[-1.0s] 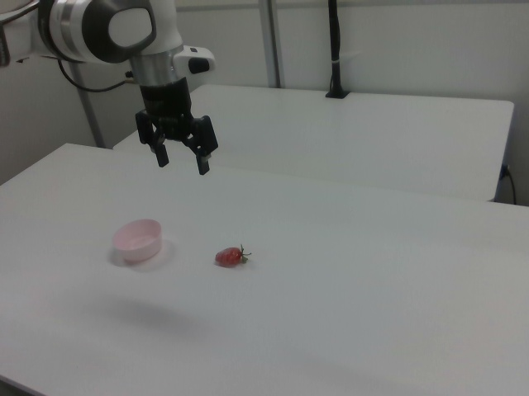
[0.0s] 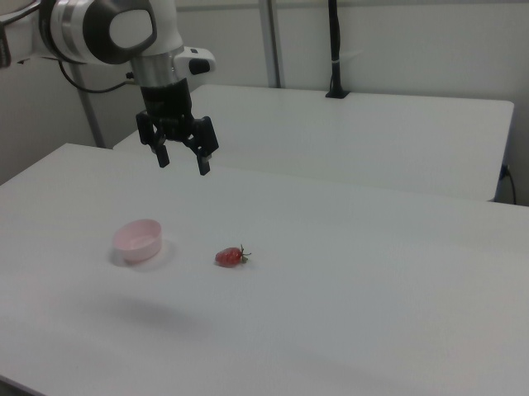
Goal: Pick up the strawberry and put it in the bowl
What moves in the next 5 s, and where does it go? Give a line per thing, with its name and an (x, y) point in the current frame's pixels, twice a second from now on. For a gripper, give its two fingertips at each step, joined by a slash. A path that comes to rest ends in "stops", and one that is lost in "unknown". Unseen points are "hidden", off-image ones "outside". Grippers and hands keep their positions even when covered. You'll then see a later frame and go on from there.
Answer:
red strawberry: (231, 257) (231, 257) (231, 257) (231, 257) (231, 257) (223, 243) (212, 227) (202, 211) (143, 218) (131, 228) (141, 238)
gripper: (206, 173)/(169, 167) (227, 184)/(190, 180) (266, 226)/(231, 224) (251, 257)/(229, 244) (235, 263)/(222, 246) (236, 264)/(228, 252) (236, 259)/(230, 251) (217, 221)/(210, 214) (141, 220)/(132, 215) (149, 232)/(130, 225) (178, 200)/(150, 194)

